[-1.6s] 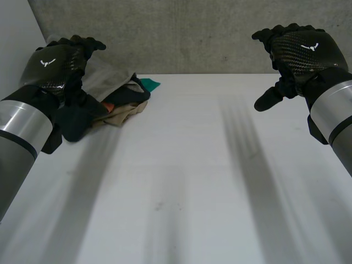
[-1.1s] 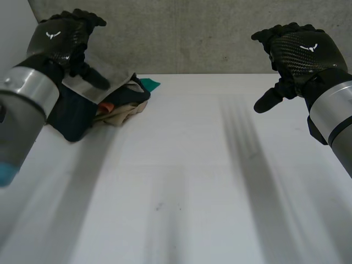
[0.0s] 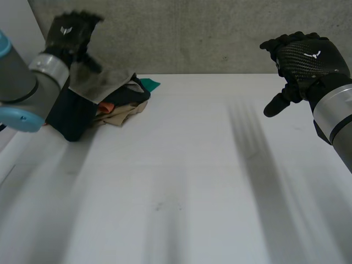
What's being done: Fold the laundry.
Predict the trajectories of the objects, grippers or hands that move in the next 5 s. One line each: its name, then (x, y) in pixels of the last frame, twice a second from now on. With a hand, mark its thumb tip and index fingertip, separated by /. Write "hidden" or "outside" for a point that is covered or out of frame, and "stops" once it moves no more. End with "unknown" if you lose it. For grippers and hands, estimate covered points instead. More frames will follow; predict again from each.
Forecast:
gray towel: (92, 74) (126, 83) (159, 93) (193, 102) (198, 118) (204, 135) (205, 139) (201, 120) (200, 135) (193, 145) (181, 130)
left robot hand: (100, 70)/(103, 19) (150, 76)/(154, 37) (199, 82)/(206, 54) (249, 88)/(257, 71) (199, 106)/(210, 85) (149, 124)/(163, 98) (141, 119)/(151, 101) (128, 79)/(135, 66) (126, 89)/(131, 77) (132, 129)/(138, 112) (135, 159)/(143, 131)
right robot hand: (266, 114)/(260, 47) (278, 107)/(276, 39) (290, 99)/(292, 32) (303, 92)/(307, 24) (285, 134)/(283, 80) (267, 177)/(258, 135) (262, 178)/(255, 155) (300, 128)/(292, 112) (300, 112)/(293, 97) (276, 130)/(271, 116) (265, 146)/(259, 132)

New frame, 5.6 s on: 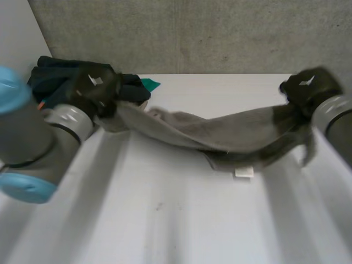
gray towel: (215, 135) (218, 110) (222, 85) (229, 117) (229, 127) (216, 115) (223, 151) (219, 53) (214, 111) (214, 161) (217, 104)
left robot hand: (113, 112)/(119, 99) (117, 100)/(123, 85) (121, 88)/(127, 71) (120, 112)/(126, 97) (118, 113)/(125, 98) (108, 105)/(113, 91) (107, 135)/(117, 122) (90, 29)/(95, 26) (100, 125)/(105, 118) (115, 176)/(121, 163) (114, 91)/(119, 76)
right robot hand: (294, 117)/(287, 102) (294, 107)/(288, 93) (294, 98)/(290, 83) (304, 135)/(297, 107) (307, 172)/(294, 141) (342, 132)/(334, 115) (349, 122)/(341, 113) outside outside (327, 160)/(317, 146) (329, 83)/(323, 69)

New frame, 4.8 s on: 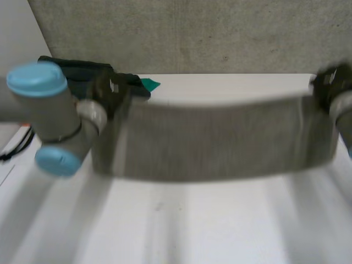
gray towel: (217, 140) (217, 50) (217, 155) (226, 82) (229, 36) (212, 107) (213, 179) (217, 151) (217, 156) (239, 158) (199, 161)
left robot hand: (122, 113)/(128, 99) (101, 58)/(107, 41) (122, 187)/(130, 176) outside outside (112, 120)/(119, 107) (106, 223)/(114, 210) (127, 127)/(134, 113) (129, 140)/(146, 110) (123, 148)/(142, 107) (117, 153)/(134, 109)
right robot hand: (322, 107)/(315, 94) (339, 47)/(334, 32) (329, 177)/(315, 164) outside outside (326, 106)/(319, 94) (345, 185)/(333, 175) (320, 135)/(310, 119) (316, 159)/(296, 118) outside (157, 176)/(144, 160)

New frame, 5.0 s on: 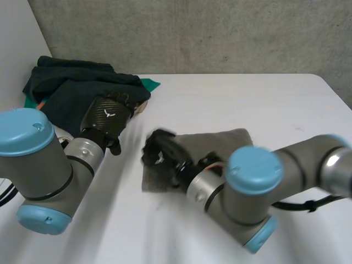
gray towel: (199, 161) (195, 162) (184, 168) (184, 168) (184, 168) (185, 168) (213, 151) (283, 119) (329, 110) (330, 112) (331, 114)
left robot hand: (117, 153)/(134, 109) (131, 143)/(149, 99) (122, 140)/(139, 91) (150, 148)/(175, 97) (179, 156)/(211, 103) (196, 160)/(234, 105) (197, 154)/(236, 97) (202, 143)/(243, 81) (191, 126)/(229, 62) (149, 95)/(174, 33) (107, 75)/(121, 24)
right robot hand: (157, 176)/(144, 160) (256, 180)/(242, 158) (158, 193)/(141, 173) (181, 194)/(168, 164) (203, 196)/(195, 155) (212, 192)/(207, 153) (231, 157)/(230, 135) (298, 115)/(301, 99) (328, 119)/(327, 96) (297, 135)/(281, 96) (270, 155)/(243, 103)

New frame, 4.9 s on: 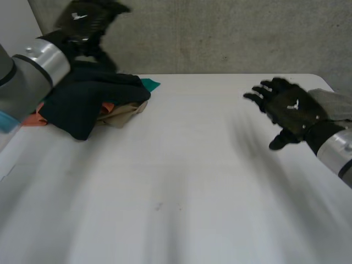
dark navy shorts: (81, 92) (84, 92) (144, 113) (177, 177) (176, 176) (180, 165) (191, 166) (196, 178) (195, 183) (195, 162) (198, 102)
left robot hand: (114, 70)/(130, 10) (76, 95)/(84, 80) (199, 120)/(211, 104) (162, 158)/(200, 108) (116, 174)/(133, 150) (96, 136)/(104, 123) (101, 108)/(108, 95) (115, 143)/(124, 127) (120, 175)/(131, 157) (109, 114)/(118, 98) (66, 21)/(76, 5)
right robot hand: (271, 147)/(244, 96) (268, 183)/(238, 133) (300, 147)/(279, 92) (278, 126)/(255, 74) (211, 137)/(194, 112) (214, 118)/(201, 103) (239, 131)/(227, 116) (252, 143)/(231, 114) (224, 172)/(202, 137) (238, 98)/(228, 87) (294, 19)/(286, 5)

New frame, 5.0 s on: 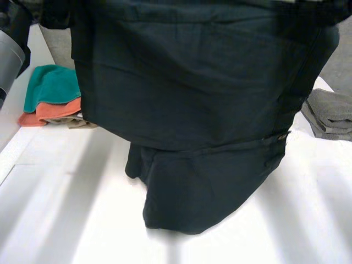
dark navy shorts: (198, 102) (198, 116) (198, 130) (197, 142) (194, 146) (192, 149) (190, 151) (190, 151) (191, 149) (194, 144) (195, 143)
left robot hand: (66, 21)/(76, 5) (89, 80)/(98, 59) (112, 138)/(120, 112) (130, 184)/(137, 153) (125, 179)/(133, 149) (120, 174)/(128, 145) (122, 179)/(131, 152) (134, 199)/(142, 175) (142, 211)/(149, 189) (131, 194)/(141, 175) (124, 194)/(135, 173)
right robot hand: (294, 19)/(286, 5) (285, 72)/(275, 56) (277, 125)/(263, 106) (269, 168)/(254, 146) (268, 169)/(254, 149) (267, 171)/(254, 151) (266, 174)/(253, 155) (264, 180)/(251, 161) (263, 183)/(249, 165) (266, 181)/(252, 162) (271, 184)/(255, 165)

